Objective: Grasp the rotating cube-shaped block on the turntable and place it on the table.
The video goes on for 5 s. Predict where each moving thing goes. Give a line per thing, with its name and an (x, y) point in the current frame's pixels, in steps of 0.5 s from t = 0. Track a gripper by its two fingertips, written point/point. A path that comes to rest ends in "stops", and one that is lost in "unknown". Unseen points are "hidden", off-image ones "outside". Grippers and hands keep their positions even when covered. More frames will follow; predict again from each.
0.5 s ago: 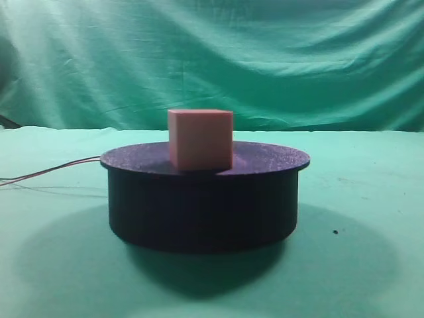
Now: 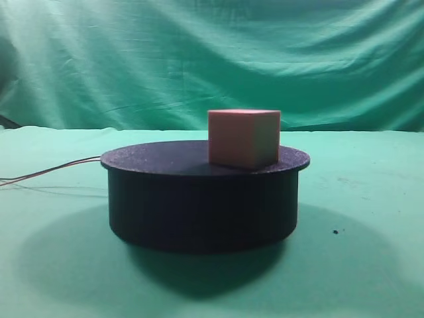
reddish cube block: (244, 138) (245, 134) (245, 130) (232, 127) (200, 127) (165, 127) (146, 131) (150, 134) (209, 84) (352, 87) (416, 152)
black robot gripper: outside outside outside outside outside (176, 56)/(237, 77) (117, 93)/(222, 121) (130, 106)/(218, 127) (193, 82)/(242, 93) outside (392, 168)/(407, 155)

